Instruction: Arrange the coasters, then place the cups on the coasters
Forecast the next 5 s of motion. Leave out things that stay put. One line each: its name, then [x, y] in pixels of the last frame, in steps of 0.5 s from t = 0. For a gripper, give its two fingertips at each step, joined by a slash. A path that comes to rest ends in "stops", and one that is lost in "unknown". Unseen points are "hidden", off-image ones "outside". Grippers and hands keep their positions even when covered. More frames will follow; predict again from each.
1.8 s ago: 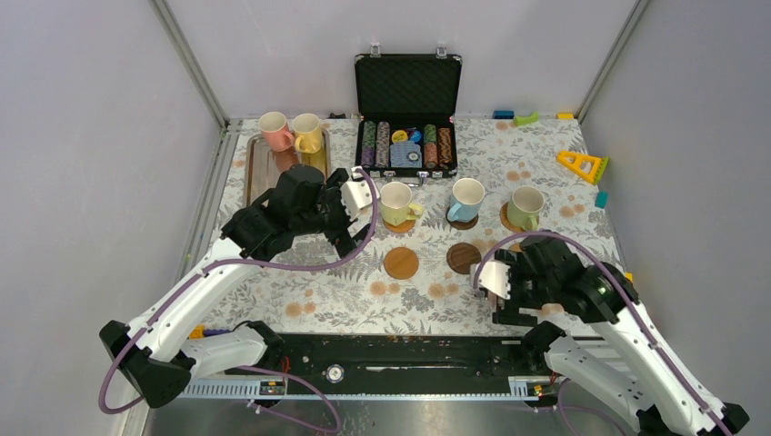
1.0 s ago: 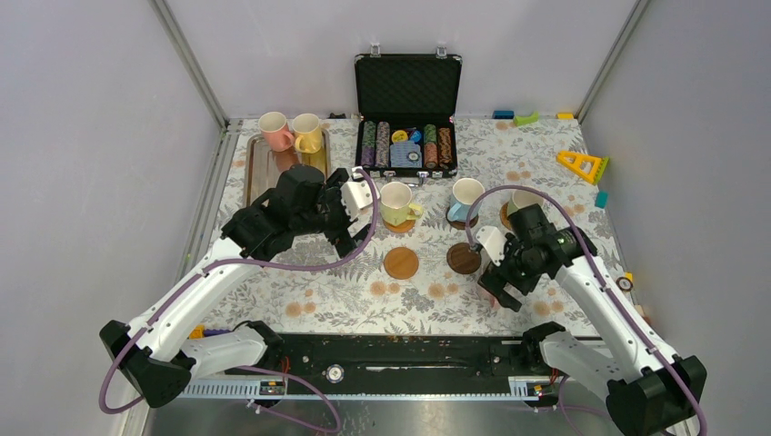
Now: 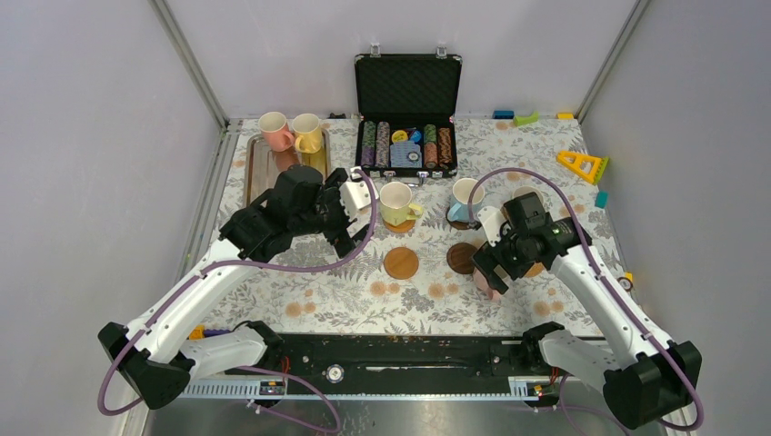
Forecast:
pale pink mug: [492, 281] [492, 279] [492, 273] [496, 259] [511, 250] [528, 253] [531, 250] [534, 248] stops
robot's left gripper: [353, 201]/[370, 238] [352, 201]/[370, 238] [352, 201]/[370, 238] [351, 200]/[368, 237] [351, 200]/[368, 237] [348, 198]/[366, 236] [348, 199]/[366, 237] [348, 200]/[365, 238] [349, 200]/[366, 238] [350, 200]/[368, 237] [321, 182]/[346, 209]
robot's right gripper: [490, 286]/[513, 260] [494, 284]/[518, 259] [507, 288]/[523, 267] [511, 279]/[513, 276] [529, 270]/[533, 266] [547, 275]/[551, 272] [549, 268]/[553, 265] [552, 268]/[556, 265] [542, 272]/[569, 253] [536, 245]/[567, 220] [468, 251]/[482, 219]

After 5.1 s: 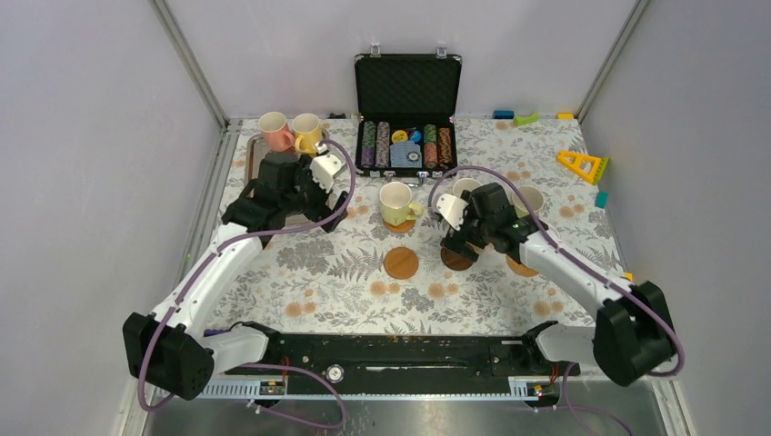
dark brown wooden coaster: [458, 254] [458, 254] [460, 257] [467, 264] stops
robot's left gripper: [322, 188]/[347, 213] [321, 183]/[347, 208] [321, 182]/[348, 208] [321, 182]/[348, 207] [287, 141]/[322, 153] [264, 133]/[295, 130] [259, 136]/[289, 128] [262, 143]/[291, 135] [261, 142]/[281, 136] [256, 151]/[273, 145] [272, 148]/[274, 147]
robot's right gripper: [461, 246]/[474, 215] [459, 254]/[465, 230] [464, 262]/[467, 240] [475, 273]/[476, 250] [467, 226]/[486, 191] [469, 253]/[487, 220] [468, 255]/[486, 223] stops

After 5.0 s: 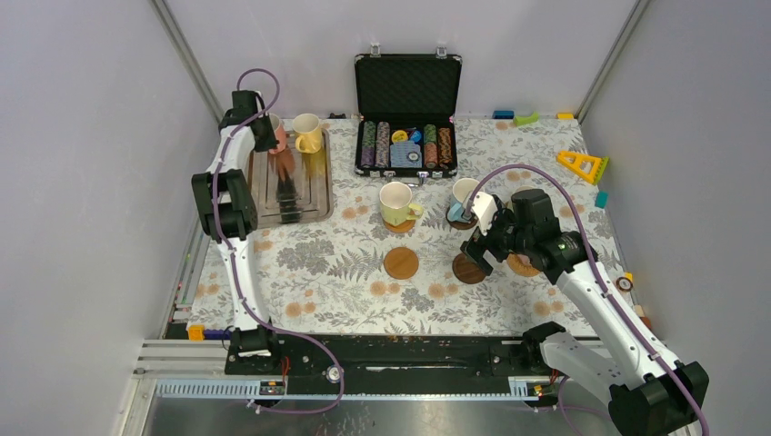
salmon pink mug: [272, 134] [271, 142] [302, 152] [384, 203] [440, 258] [454, 255] [468, 252] [472, 253] stops
robot's left gripper: [272, 148]/[274, 147] [270, 160]/[273, 159] [270, 153]/[274, 153] [371, 207]/[373, 211] [422, 260]/[423, 264] [446, 256]/[448, 260] [455, 253]/[457, 257] [454, 256]/[456, 260] [457, 258]/[458, 261] [457, 258]/[459, 262] [448, 246]/[460, 275]
robot's right gripper: [466, 257]/[484, 226] [468, 256]/[487, 225] [479, 252]/[503, 221] [553, 203]/[597, 199] [572, 198]/[617, 202] [570, 200]/[614, 203] [566, 201]/[610, 203] [564, 202]/[608, 203] stops

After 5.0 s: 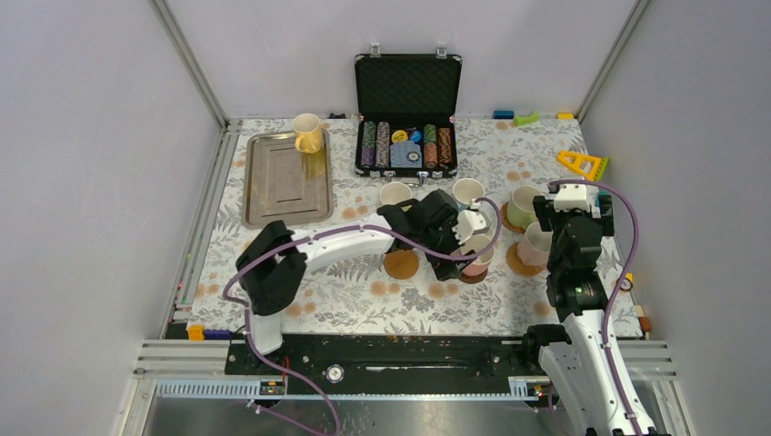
yellow mug: [307, 133] [307, 133] hidden [307, 133] [307, 133] [307, 133] [307, 133] [307, 132] [304, 129] [304, 131] [341, 176]
robot's left gripper: [446, 245]/[458, 276] [405, 202]/[424, 236] [329, 156]/[362, 178] [282, 132]/[320, 137] [269, 131]/[303, 127] [283, 137]/[313, 132] [289, 140]/[316, 135] [296, 142]/[311, 139] [300, 146]/[303, 145] [292, 140]/[295, 140] [329, 188]/[332, 190]

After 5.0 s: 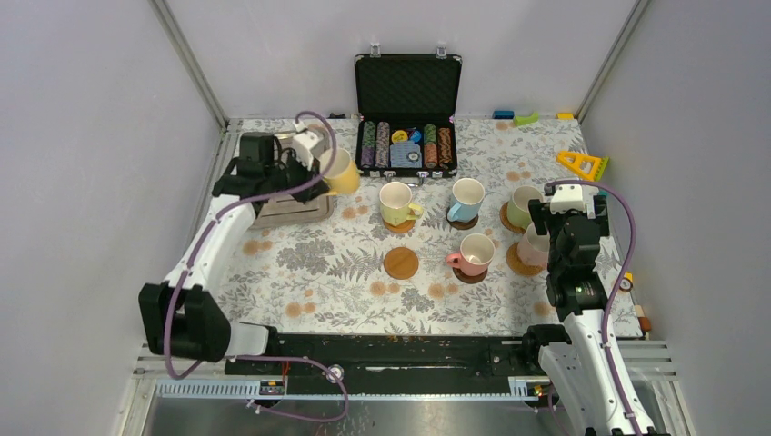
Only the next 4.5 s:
yellow mug: [339, 172] [377, 242] [390, 255] [395, 253] stops
robot's left gripper: [327, 185]/[329, 187] [365, 245]/[365, 249] [379, 252]/[380, 256] [383, 250]/[384, 254] [384, 258]/[385, 261] [384, 248]/[389, 269] [369, 238]/[380, 272] [314, 211]/[342, 235] [237, 188]/[274, 190] [242, 192]/[278, 194]
robot's right gripper: [553, 206]/[596, 203] [552, 206]/[595, 203] [552, 206]/[595, 203] [552, 206]/[595, 203] [552, 206]/[595, 203] [552, 206]/[595, 203] [549, 208]/[591, 204] [533, 207]/[575, 204] [537, 200]/[580, 201] [546, 199]/[590, 203]

